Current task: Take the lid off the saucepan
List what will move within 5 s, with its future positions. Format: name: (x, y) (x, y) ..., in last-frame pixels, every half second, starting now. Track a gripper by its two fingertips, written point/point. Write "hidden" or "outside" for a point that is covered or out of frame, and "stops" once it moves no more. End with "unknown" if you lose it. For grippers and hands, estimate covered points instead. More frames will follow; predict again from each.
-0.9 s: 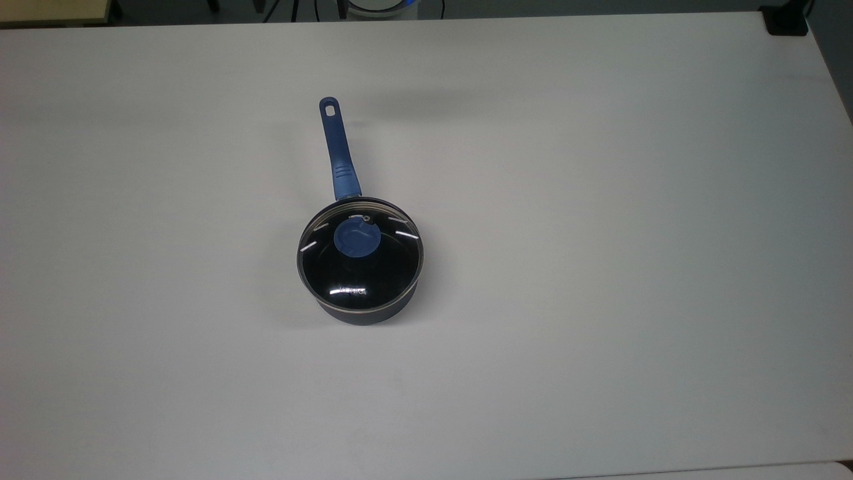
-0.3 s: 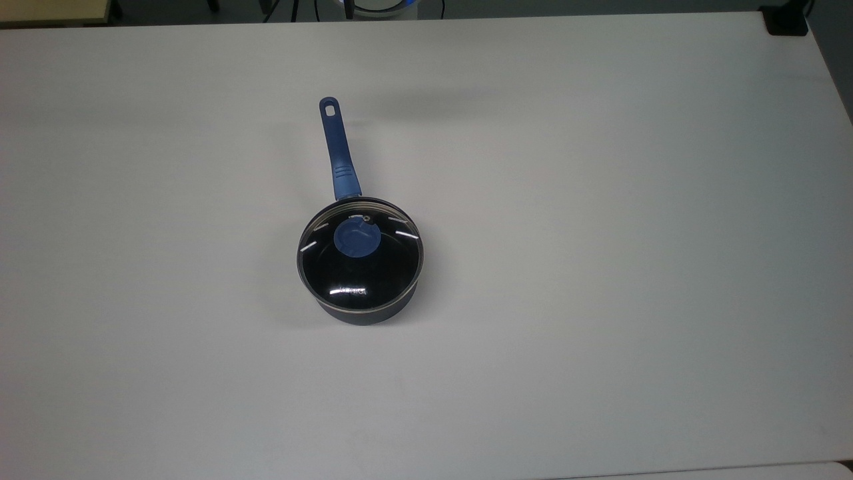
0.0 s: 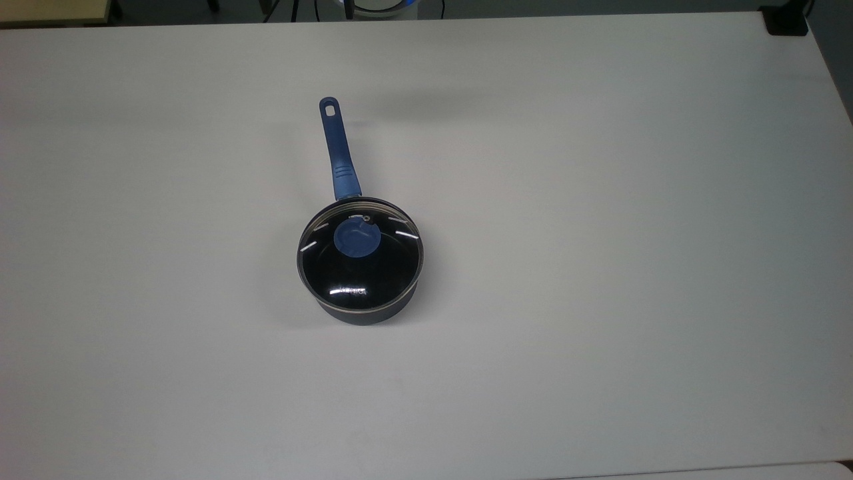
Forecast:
glass lid with blue knob: (360, 253) (360, 253) (360, 253) (360, 253) (363, 255) (375, 261) (359, 233) (306, 143) (226, 87) (223, 115) (249, 157)
gripper: (272, 9)/(347, 12) (266, 34)/(341, 38) (298, 171)/(362, 189) (333, 222)/(390, 247) (339, 237)/(395, 263) (350, 248)/(386, 264) (341, 237)/(378, 254) (282, 130)/(324, 142) (187, 77)/(230, 77) (200, 126)/(237, 122) (229, 163)/(264, 157)

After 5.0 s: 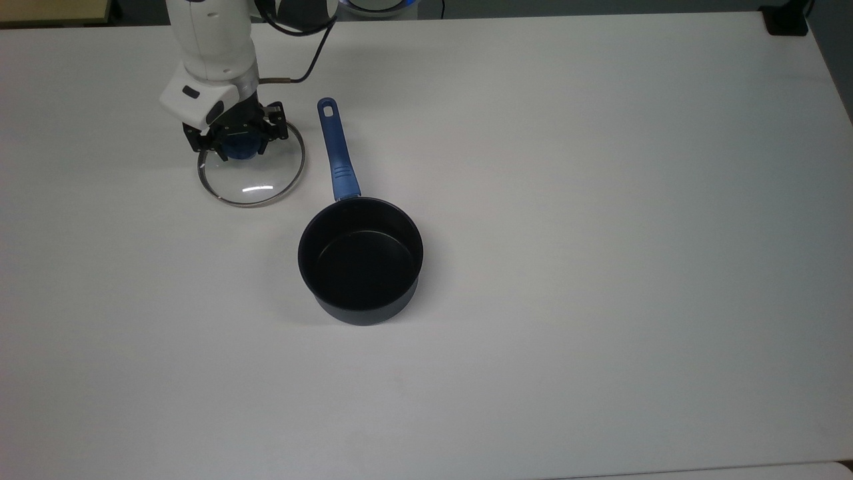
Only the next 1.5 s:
gripper: (230, 164)/(265, 159) (193, 146)/(253, 141) (143, 36)/(217, 42) (238, 1)/(311, 8)

